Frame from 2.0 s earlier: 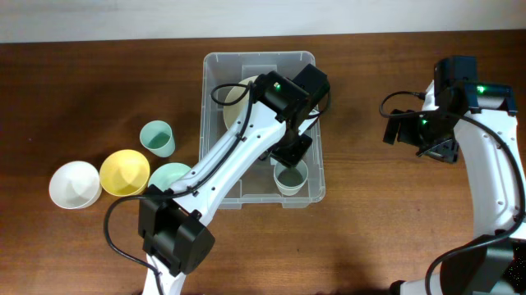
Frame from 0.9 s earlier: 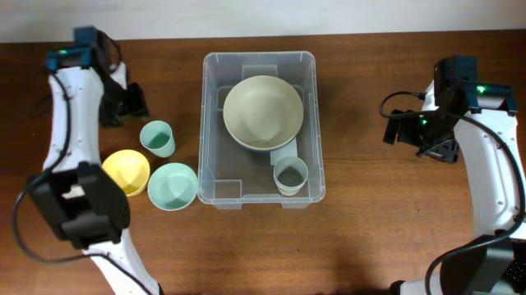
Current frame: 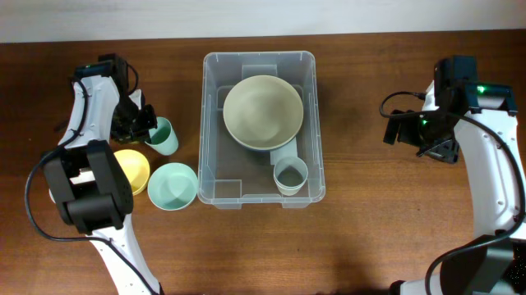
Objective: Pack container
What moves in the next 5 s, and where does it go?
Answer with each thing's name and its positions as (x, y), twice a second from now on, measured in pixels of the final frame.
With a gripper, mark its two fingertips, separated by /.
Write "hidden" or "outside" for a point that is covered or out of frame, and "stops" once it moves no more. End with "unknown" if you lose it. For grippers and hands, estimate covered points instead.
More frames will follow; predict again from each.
green cup: (162, 136) (216, 148) (270, 160) (301, 168) (296, 170) (292, 171) stops
robot's left gripper: (150, 142)/(151, 141) (178, 105)/(179, 105) (275, 139)/(275, 140) (289, 163)/(290, 163) (279, 156)/(279, 156) (268, 150)/(289, 161) (163, 111)/(190, 111) (61, 161)/(83, 145) (72, 210)/(88, 191) (71, 219)/(85, 200) (73, 207)/(75, 204)

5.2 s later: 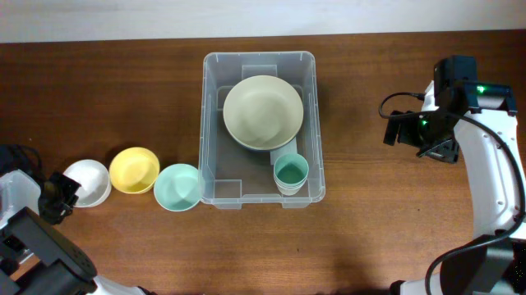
small white bowl: (86, 184) (84, 179) (95, 152) (192, 123) (221, 155) (239, 173) stops
yellow bowl: (134, 170) (136, 170) (136, 170) (136, 170) (136, 170) (136, 170) (136, 170) (136, 170) (136, 170) (133, 162) (140, 142)
robot's left gripper: (73, 206)/(74, 205) (75, 204)/(75, 204) (60, 168)/(60, 168) (179, 135)/(179, 135) (217, 165)/(217, 165) (210, 161)/(221, 160) (125, 129)/(145, 124) (93, 178)/(112, 166) (110, 192)/(128, 182) (121, 182)/(121, 182) (96, 138)/(96, 138)

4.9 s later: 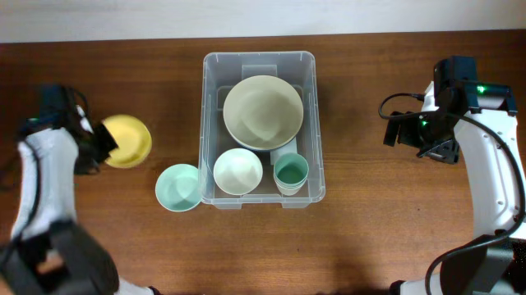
yellow bowl: (125, 141) (198, 147) (240, 158) (237, 170) stops
mint green bowl: (180, 188) (180, 188) (180, 188) (180, 188) (180, 188) (181, 188) (181, 185) (178, 177) (156, 137) (203, 133) (234, 151)
robot's left gripper: (105, 154)/(105, 154) (184, 134)/(184, 134) (221, 160)/(221, 160) (200, 153)/(213, 153) (108, 154)/(126, 147) (146, 202)/(163, 194) (152, 202)/(168, 194) (164, 195)/(164, 195) (135, 150)/(135, 150) (173, 128)/(173, 128) (211, 153)/(211, 153)

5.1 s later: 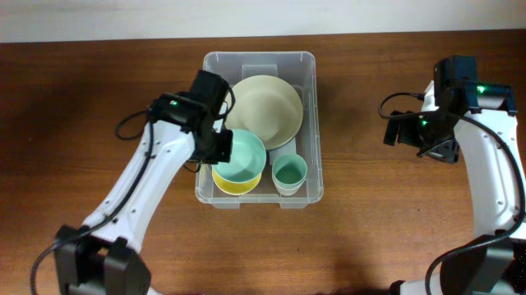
mint green bowl: (238, 156) (236, 169) stops
robot's left gripper: (214, 157)/(214, 157) (207, 159)/(225, 161) (162, 109)/(196, 106) (133, 102)/(178, 94) (127, 119)/(173, 111) (112, 180)/(162, 170) (107, 193)/(158, 183) stops
robot's right gripper: (386, 141)/(427, 154) (386, 141)/(427, 154) (383, 109)/(425, 118) (372, 82)/(415, 87) (385, 93)/(431, 99) (390, 162)/(436, 170) (389, 175)/(435, 183) (391, 175)/(438, 184) (399, 175)/(446, 184) (386, 177)/(430, 180) (378, 176)/(423, 176)

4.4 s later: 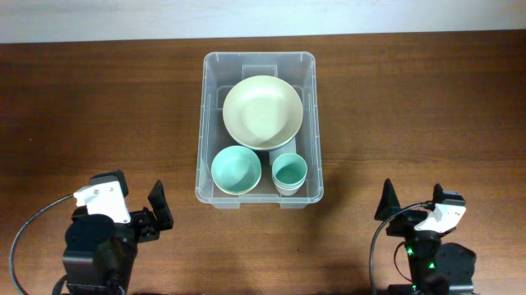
robot's left gripper: (108, 193)/(159, 183) (108, 193)/(159, 183) (108, 193)/(159, 183) (108, 193)/(159, 183) (108, 194)/(159, 184) (119, 202)/(169, 201) (118, 187)/(167, 186) (124, 188)/(171, 187) stops
robot's right gripper: (387, 180)/(431, 184) (383, 172)/(428, 173) (376, 179)/(419, 179) stops

